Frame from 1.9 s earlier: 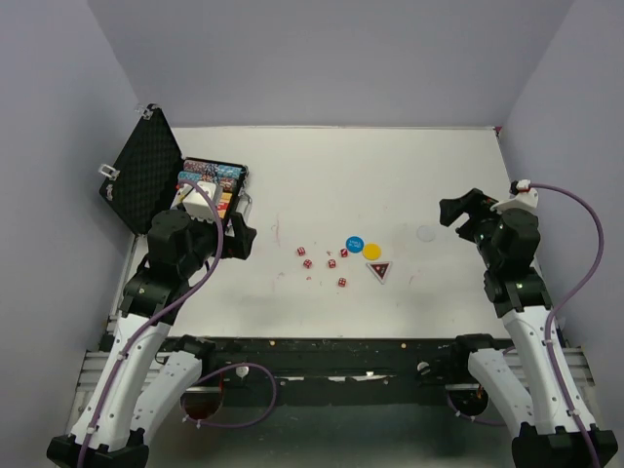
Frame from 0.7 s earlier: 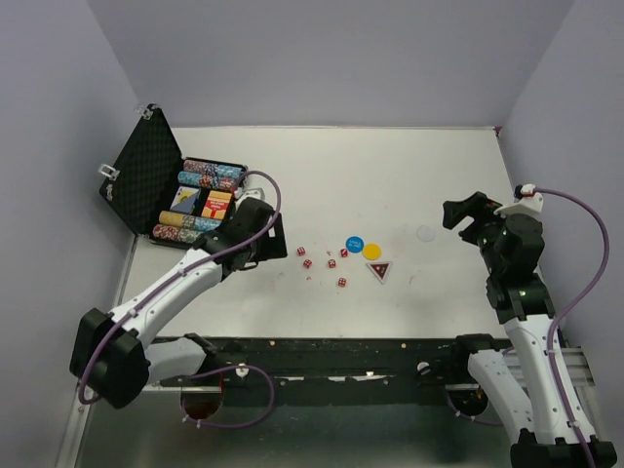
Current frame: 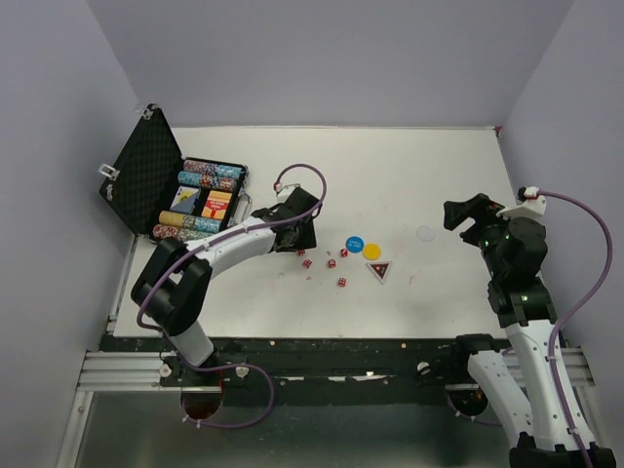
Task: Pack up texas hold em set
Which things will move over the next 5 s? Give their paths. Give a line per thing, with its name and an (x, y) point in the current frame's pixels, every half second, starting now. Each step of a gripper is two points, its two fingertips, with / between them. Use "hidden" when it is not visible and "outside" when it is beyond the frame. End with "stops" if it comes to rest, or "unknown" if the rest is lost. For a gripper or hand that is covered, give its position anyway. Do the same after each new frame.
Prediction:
robot's left gripper: (290, 246)/(309, 244) (293, 250)/(306, 248) (296, 250)/(304, 250) (298, 250)/(302, 251) (291, 251)/(307, 254) (294, 254)/(304, 255) (295, 252)/(303, 253) (297, 250)/(304, 251) (298, 248)/(300, 248) (242, 210)/(244, 210) (216, 186)/(218, 186)

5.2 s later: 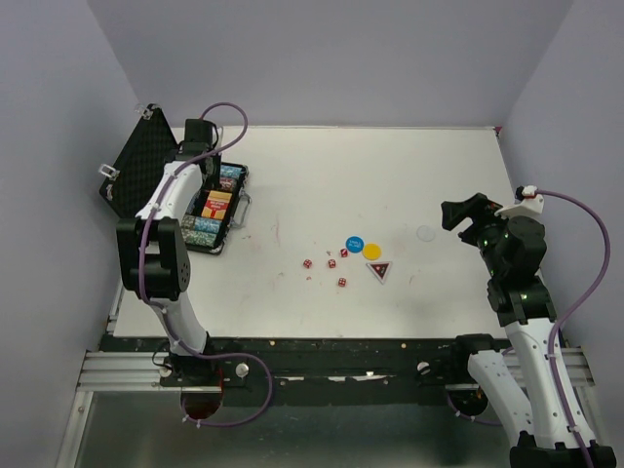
robot's left gripper: (208, 187)/(210, 187) (199, 187)/(201, 187) (203, 187)/(205, 187) (203, 188)/(205, 188) (203, 187)/(205, 187) (200, 187)/(208, 187) (200, 187)/(209, 187) (193, 176)/(217, 174) (260, 200)/(287, 202) (295, 250)/(319, 259) (301, 258)/(316, 265)

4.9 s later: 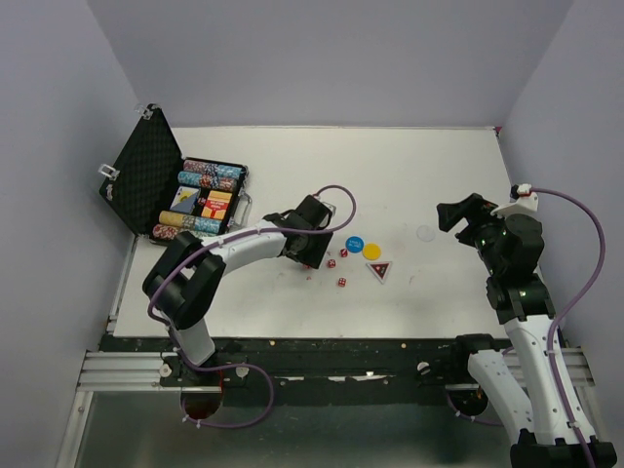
red die: (307, 263) hidden hidden hidden hidden hidden hidden (203, 190) stops
robot's left gripper: (301, 257)/(317, 264) (303, 260)/(313, 265) (307, 263)/(309, 264) (306, 261)/(306, 261) (265, 199)/(265, 199) (213, 192)/(213, 192) (208, 193)/(208, 193) (208, 189)/(208, 189) (205, 189)/(205, 189) stops

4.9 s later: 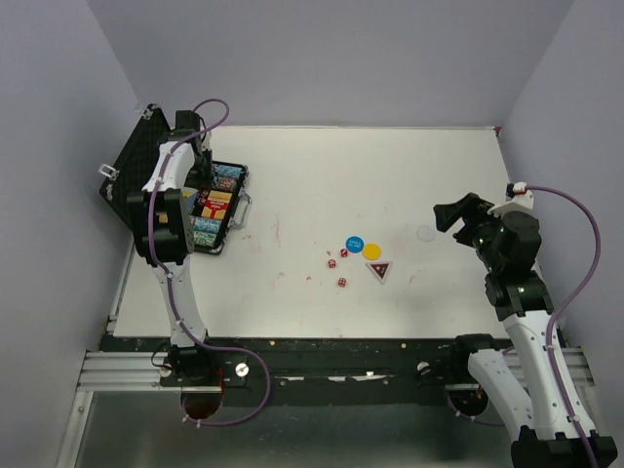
robot's left gripper: (200, 189)/(207, 189) (199, 189)/(208, 188) (207, 169)/(217, 169) (255, 214)/(265, 214) (319, 250)/(328, 250) (327, 256)/(337, 257) (327, 261)/(335, 261) (330, 261)/(338, 261) (331, 264)/(339, 264) (334, 261)/(343, 262) (337, 257)/(346, 259)

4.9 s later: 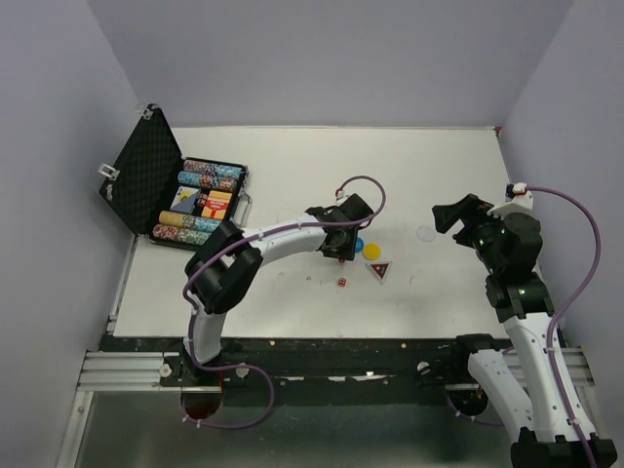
red die: (341, 259) (339, 261) hidden hidden hidden hidden hidden hidden (200, 206) (200, 206) hidden
robot's left gripper: (338, 256)/(347, 258) (336, 258)/(344, 259) (338, 257)/(340, 258) (303, 238)/(304, 238) (227, 211)/(228, 211) (197, 197)/(198, 197) (196, 201)/(196, 201) (197, 205)/(198, 205) (195, 205)/(200, 205) (194, 205)/(202, 205) (200, 194)/(209, 195)

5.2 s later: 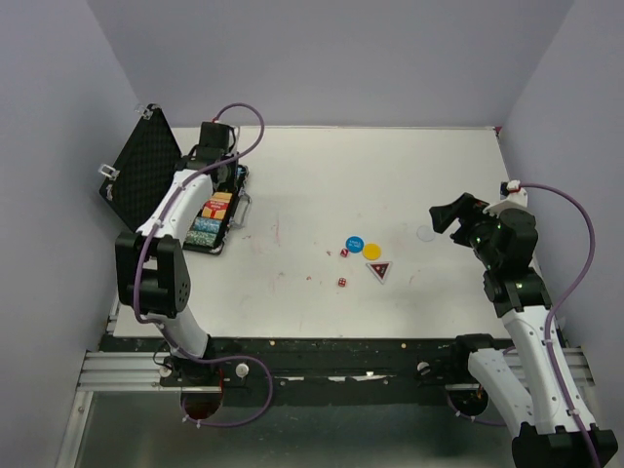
robot's left gripper: (220, 186)/(229, 187) (285, 223)/(294, 225) (332, 268)/(340, 271) (338, 279)/(346, 281) (338, 282)/(346, 284) (340, 282)/(343, 283) (286, 229)/(288, 229) (210, 207)/(212, 207) (193, 204)/(196, 204) (197, 207)/(199, 207) (197, 209)/(199, 209)

